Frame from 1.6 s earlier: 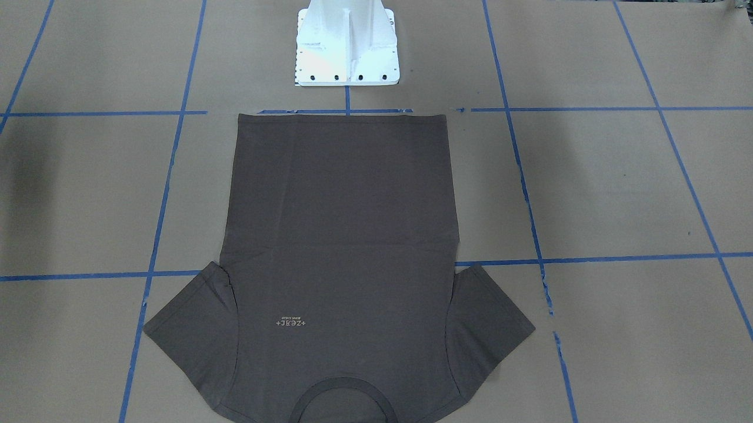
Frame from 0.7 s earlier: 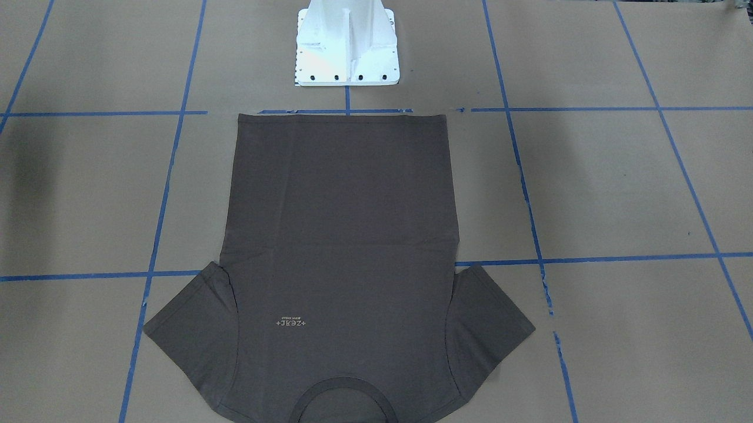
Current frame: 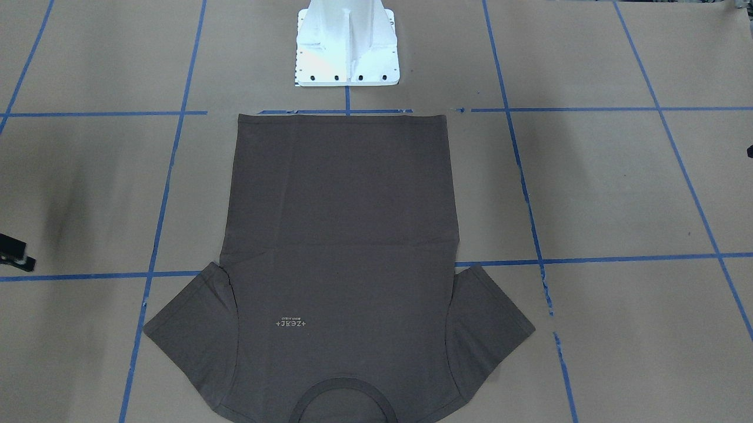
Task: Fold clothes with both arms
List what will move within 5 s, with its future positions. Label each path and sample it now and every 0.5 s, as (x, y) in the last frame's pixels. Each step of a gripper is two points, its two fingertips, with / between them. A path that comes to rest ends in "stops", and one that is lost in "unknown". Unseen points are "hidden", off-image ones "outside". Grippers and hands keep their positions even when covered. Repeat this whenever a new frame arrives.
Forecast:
robot's left gripper: outside/(747, 156) outside/(746, 155) outside/(746, 155) outside/(746, 155) outside/(746, 155) outside/(746, 155) outside/(746, 153) outside/(725, 175) (652, 253)/(607, 242) (582, 295)/(542, 296) (560, 318)/(525, 321)
robot's right gripper: (35, 268)/outside (142, 328)/(100, 323) (170, 339)/(131, 330) (164, 339)/(133, 331) (154, 335)/(142, 332) (164, 331)/(163, 331) (245, 334)/(244, 333) (298, 336)/(284, 333) (312, 323)/(265, 316) (235, 288)/(190, 282) (212, 273)/(169, 268)

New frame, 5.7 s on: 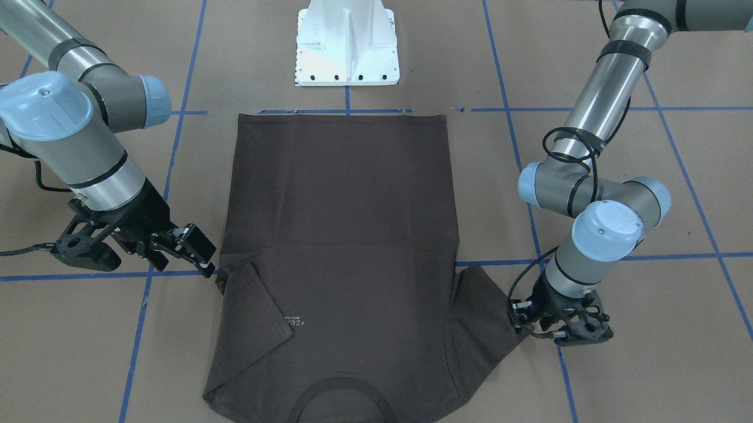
robot's left gripper: (542, 330)/(516, 333) (538, 330)/(517, 332) (523, 333)/(522, 333) (481, 335)/(480, 335) (419, 319)/(418, 319) (404, 324)/(403, 324) (399, 289)/(371, 292) (428, 219)/(403, 216) (437, 206)/(411, 202) stops
robot's right gripper: (209, 274)/(166, 268) (207, 276)/(165, 270) (208, 276)/(165, 270) (209, 276)/(166, 270) (209, 277)/(166, 270) (211, 276)/(168, 270) (235, 243)/(195, 237) (254, 155)/(221, 146) (267, 121)/(239, 109) (258, 125)/(235, 112) (250, 122)/(234, 114)

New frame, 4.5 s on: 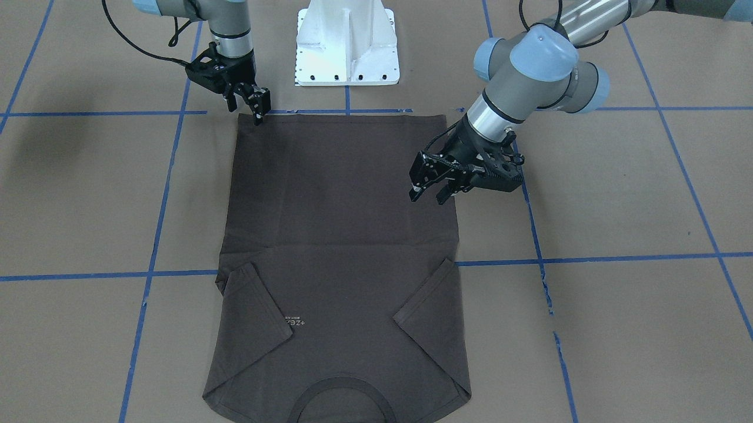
dark brown T-shirt: (340, 274) (340, 273) (340, 273) (340, 273) (340, 273) (340, 273) (340, 273) (340, 273) (340, 273) (341, 269) (345, 253)
robot's left gripper: (436, 205)/(411, 202) (435, 205)/(410, 202) (432, 201)/(407, 198) (429, 153)/(406, 152) (444, 125)/(424, 127) (449, 120)/(430, 123) (447, 120)/(431, 123) (445, 123)/(437, 124) (445, 123)/(439, 124) (438, 118)/(438, 118) (420, 71)/(419, 72)
robot's right gripper: (258, 125)/(234, 112) (249, 122)/(235, 114) (245, 115)/(245, 114) (251, 106)/(250, 106) (250, 107)/(250, 107) (250, 108)/(250, 108) (250, 108)/(250, 108) (250, 108)/(249, 108) (250, 108)/(249, 108) (249, 108)/(248, 107) (238, 94)/(238, 94)

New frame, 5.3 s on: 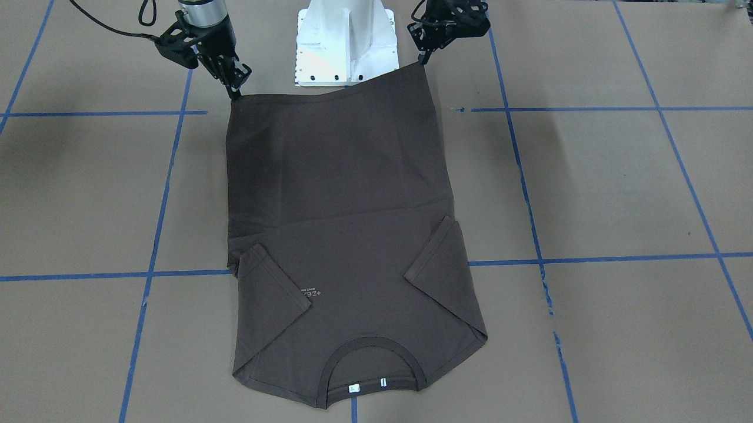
dark brown T-shirt: (347, 242) (350, 265) (353, 287) (355, 294) (356, 300) (356, 300) (356, 300) (356, 300) (356, 300) (356, 300) (353, 293)
robot's left gripper: (418, 70)/(418, 70) (443, 162)/(443, 162) (484, 259)/(484, 259) (499, 305)/(498, 305) (497, 325)/(497, 325) (504, 328)/(487, 331) (506, 327)/(483, 330) (508, 326)/(485, 330) (512, 324)/(489, 328) stops
robot's right gripper: (237, 101)/(236, 101) (233, 185)/(232, 185) (219, 296)/(218, 295) (224, 336)/(223, 335) (226, 343)/(226, 342) (236, 341)/(222, 332) (245, 266)/(221, 252) (239, 233)/(217, 219) (246, 231)/(225, 218) (243, 230)/(232, 223) (240, 225)/(239, 225)

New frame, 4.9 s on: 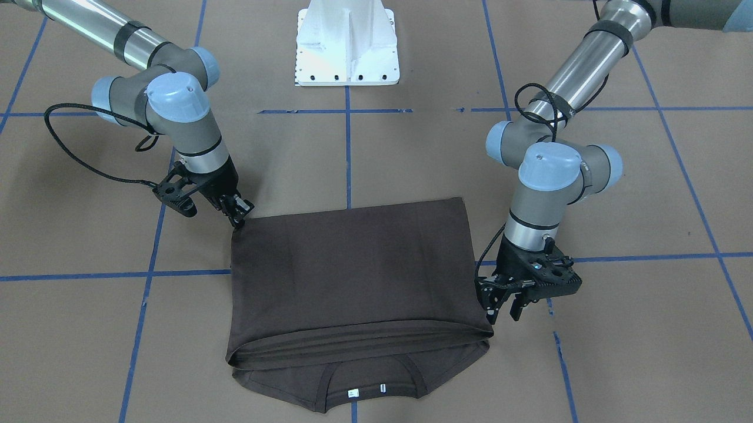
dark brown T-shirt: (356, 300) (335, 259) (313, 219) (298, 189) (298, 189) (299, 190) (300, 191) (302, 191) (339, 226) (380, 266) (383, 270)
robot's left gripper: (513, 322)/(491, 325) (512, 288)/(490, 289) (481, 224)/(460, 223) (444, 189)/(425, 190) (433, 176)/(414, 179) (431, 174)/(414, 177) (424, 176)/(420, 177) (429, 175)/(428, 175) (465, 240)/(465, 240) (482, 353)/(481, 354) (500, 346)/(485, 350)
robot's right gripper: (239, 226)/(239, 226) (238, 164)/(237, 164) (247, 74)/(246, 74) (252, 80)/(232, 75) (236, 113)/(206, 101) (238, 120)/(208, 108) (238, 120)/(208, 109) (240, 121)/(210, 110) (258, 131)/(228, 122) (283, 148)/(252, 141) (317, 168)/(288, 156)

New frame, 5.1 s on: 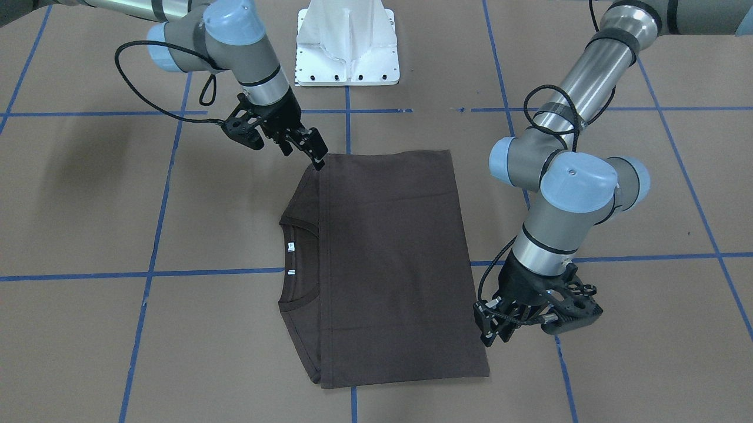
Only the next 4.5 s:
dark brown T-shirt: (384, 270) (384, 270) (384, 270) (384, 270) (384, 270) (383, 269) (382, 266) (378, 261) (375, 254) (371, 247)
robot's left gripper: (502, 342)/(486, 346) (506, 331)/(490, 335) (505, 331)/(489, 335) (505, 330)/(489, 334) (506, 329)/(490, 333) (507, 327)/(491, 330) (502, 321)/(486, 324) (484, 267)/(468, 269) (443, 154)/(428, 156) (433, 130)/(417, 134)
robot's right gripper: (321, 168)/(292, 155) (334, 161)/(309, 147) (331, 163)/(311, 150) (329, 163)/(314, 153) (330, 169)/(319, 161) (325, 169)/(324, 168) (324, 164)/(323, 163) (318, 156)/(317, 155) (315, 144)/(314, 144) (316, 142)/(314, 141)

